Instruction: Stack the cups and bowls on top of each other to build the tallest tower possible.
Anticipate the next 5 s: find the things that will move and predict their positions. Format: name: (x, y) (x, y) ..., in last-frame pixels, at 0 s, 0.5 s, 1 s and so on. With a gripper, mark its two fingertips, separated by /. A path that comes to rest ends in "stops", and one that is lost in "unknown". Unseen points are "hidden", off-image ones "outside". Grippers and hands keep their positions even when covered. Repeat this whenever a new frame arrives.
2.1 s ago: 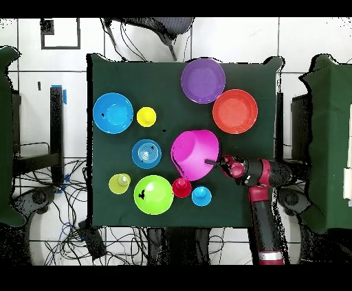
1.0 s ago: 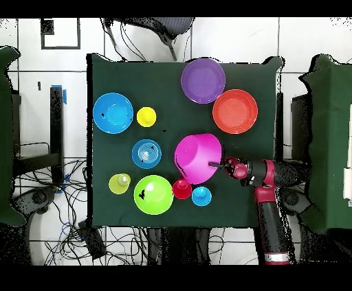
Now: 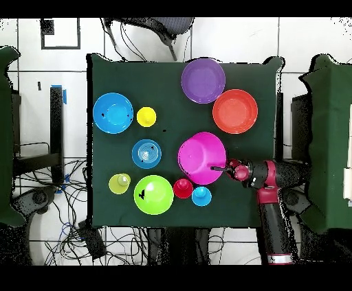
magenta bowl: (202, 158) (204, 159) (206, 162) (208, 165) (211, 168) (217, 173) (219, 173) (214, 163) (213, 160) (214, 160) (217, 159)
small blue cup: (201, 196) (201, 196) (201, 198) (201, 200) (200, 202) (198, 204) stops
gripper: (212, 167)/(209, 164) (214, 170)/(212, 167) (218, 175)/(217, 172) (218, 182)/(218, 180) (214, 189)/(216, 187) (220, 201)/(223, 198) (221, 198)/(225, 195) (215, 187)/(220, 184) (214, 186)/(220, 183) (216, 186)/(222, 183) (232, 188)/(240, 186)

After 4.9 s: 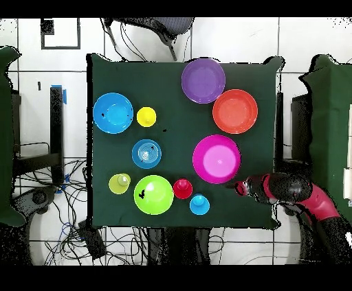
gripper: (228, 186)/(234, 184) (241, 190)/(248, 187) (236, 177)/(244, 175) (223, 151)/(233, 151) (214, 142)/(226, 142) (199, 135)/(211, 135) (195, 137)/(207, 138) (204, 141)/(216, 143) (215, 141)/(228, 145) (218, 139)/(231, 143) (204, 139)/(217, 142)

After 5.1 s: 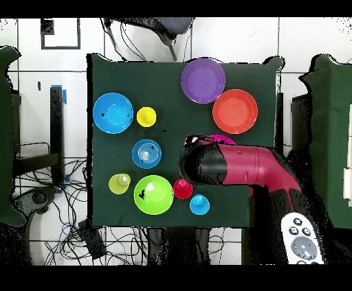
gripper: (201, 140)/(214, 143) (201, 150)/(213, 153) (207, 164)/(219, 166) (206, 182)/(218, 181) (197, 185)/(207, 183) (196, 187)/(206, 185) (196, 188)/(207, 186) (196, 191)/(206, 189) (196, 197)/(206, 194) (197, 202)/(207, 199) (201, 206)/(211, 202)

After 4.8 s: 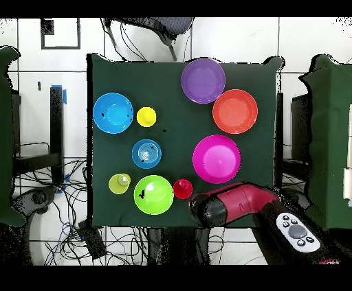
small blue cup: hidden (199, 204) (197, 204) (195, 205) (193, 208) (193, 208) (200, 200) (215, 189) (224, 186) (226, 180) (226, 174)
gripper: (199, 204)/(209, 201) (201, 210)/(211, 206) (197, 211)/(207, 208) (196, 210)/(205, 206) (201, 208)/(201, 208) (201, 208)/(201, 208) (209, 199)/(209, 199) (227, 188)/(227, 188) (236, 188)/(236, 188) (237, 181)/(237, 181) (238, 173)/(238, 173)

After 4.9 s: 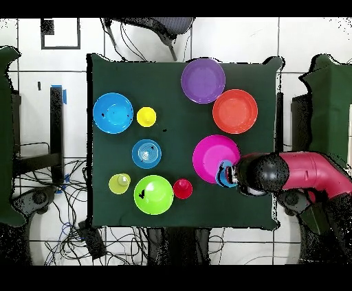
small blue cup: (227, 174) (225, 172) (224, 172) (224, 173) (224, 173) (224, 173) (222, 168) (221, 162) stops
gripper: (237, 175)/(237, 175) (236, 172)/(236, 172) (233, 173)/(233, 173) (232, 172)/(232, 172) (232, 171)/(232, 171) (232, 170)/(232, 170) (230, 166)/(230, 166) (229, 158)/(229, 158) stops

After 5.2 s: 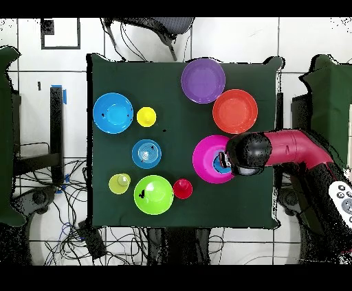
gripper: (232, 162)/(232, 162) (230, 166)/(230, 166) (229, 166)/(229, 166) (229, 166)/(229, 166) (229, 166)/(229, 166) (229, 166)/(229, 166) (224, 167)/(235, 165) (224, 167)/(235, 165) (228, 166)/(239, 164) (236, 163)/(248, 161) (236, 161)/(248, 159)

